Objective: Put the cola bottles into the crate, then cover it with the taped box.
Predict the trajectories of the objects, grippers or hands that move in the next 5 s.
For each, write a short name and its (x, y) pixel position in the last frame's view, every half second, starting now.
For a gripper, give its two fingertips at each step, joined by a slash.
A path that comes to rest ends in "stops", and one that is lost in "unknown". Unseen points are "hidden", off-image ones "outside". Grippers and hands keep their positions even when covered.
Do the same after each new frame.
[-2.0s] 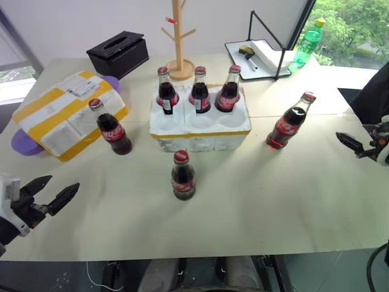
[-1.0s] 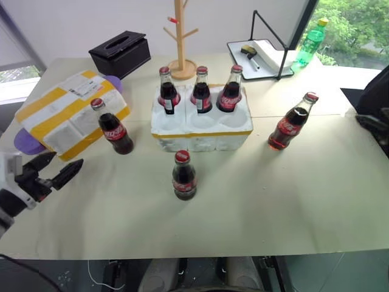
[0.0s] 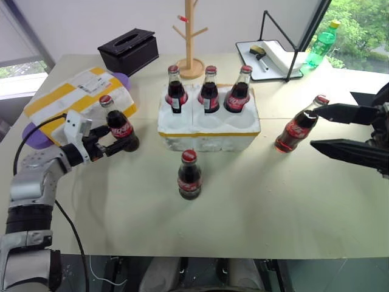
glass cola bottle: (120, 125) (120, 125) (118, 128) (150, 82) (167, 89) (172, 109) (170, 114) stops
white foam box with yellow tape: (80, 109) (80, 109) (78, 108) (78, 107) (78, 107) (78, 107) (73, 110) stops
left gripper: (114, 127)/(133, 139) (119, 122)/(139, 132) (122, 124)/(136, 136) (160, 85)/(170, 100) (174, 87)/(182, 104) (176, 99)/(184, 119) (140, 115)/(145, 140) (138, 142)/(143, 172) (143, 148)/(148, 178) (146, 148)/(151, 179) (147, 150)/(151, 181)
right gripper: (312, 110)/(309, 143) (294, 120)/(294, 153) (289, 121)/(288, 154) (286, 124)/(282, 155) (284, 123)/(277, 151) (282, 119)/(272, 145) (267, 124)/(258, 149) (227, 146)/(223, 174) (204, 156)/(201, 186) (189, 159)/(184, 192) (180, 162)/(174, 185)

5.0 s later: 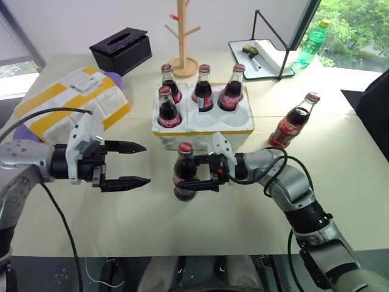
glass cola bottle: (169, 114) (167, 115) (166, 115) (161, 116) (162, 115) (164, 115) (164, 115) (166, 115) stops
glass cola bottle: (185, 173) (202, 152) (215, 76) (199, 94) (199, 110) (201, 113) stops
glass cola bottle: (292, 123) (291, 122) (290, 122) (285, 120) (286, 121) (288, 121) (288, 121) (289, 122) (291, 122) (285, 106) (277, 85)
white foam box with yellow tape: (72, 111) (70, 111) (69, 111) (63, 114) (64, 114) (67, 113) (67, 112) (69, 112) stops
left gripper: (147, 150)/(151, 181) (150, 145)/(154, 176) (152, 139)/(157, 169) (151, 137)/(157, 167) (152, 132)/(159, 161) (159, 126)/(165, 156) (167, 122)/(172, 153) (173, 128)/(177, 159) (179, 134)/(182, 165) (178, 132)/(182, 163) (177, 130)/(181, 161)
right gripper: (180, 162)/(174, 185) (198, 141)/(191, 164) (208, 71)/(200, 83) (195, 89)/(187, 104) (195, 104)/(187, 121) (212, 105)/(200, 124) (267, 112)/(246, 128) (287, 118)/(265, 128) (306, 125)/(283, 128) (293, 107)/(271, 112) (282, 87)/(258, 93)

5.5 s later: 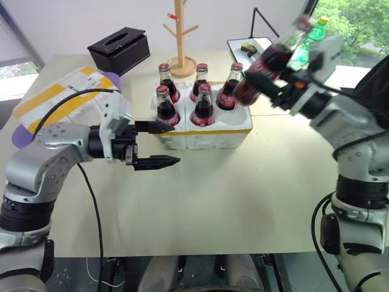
glass cola bottle: (270, 64) (244, 90) (235, 105) (232, 111) stops
white foam box with yellow tape: (70, 111) (69, 111) (68, 111) (67, 112) (67, 113) (71, 111) (69, 111) (71, 111) (65, 105) (104, 73) (169, 23)
left gripper: (176, 128)/(181, 159) (168, 126)/(174, 157) (163, 122)/(171, 153) (157, 120)/(167, 149) (89, 123)/(112, 148) (26, 148)/(44, 167) (33, 136)/(41, 155) (37, 133)/(44, 149) (30, 127)/(37, 139) (52, 88)/(59, 100) (94, 32)/(101, 46)
right gripper: (270, 66)/(245, 74) (243, 91)/(222, 100) (236, 104)/(218, 117) (240, 101)/(223, 116) (260, 88)/(247, 106) (254, 97)/(254, 127) (249, 102)/(249, 133) (256, 99)/(254, 132) (263, 103)/(259, 134) (268, 105)/(263, 134) (271, 107)/(265, 134)

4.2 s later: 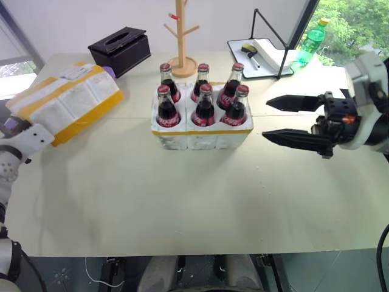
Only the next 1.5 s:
white foam box with yellow tape: (64, 103) (130, 53) (183, 38) (211, 74)
left gripper: (27, 121)/(33, 133) (69, 66)/(76, 79) (109, 42)/(115, 56) (143, 66)/(145, 80)

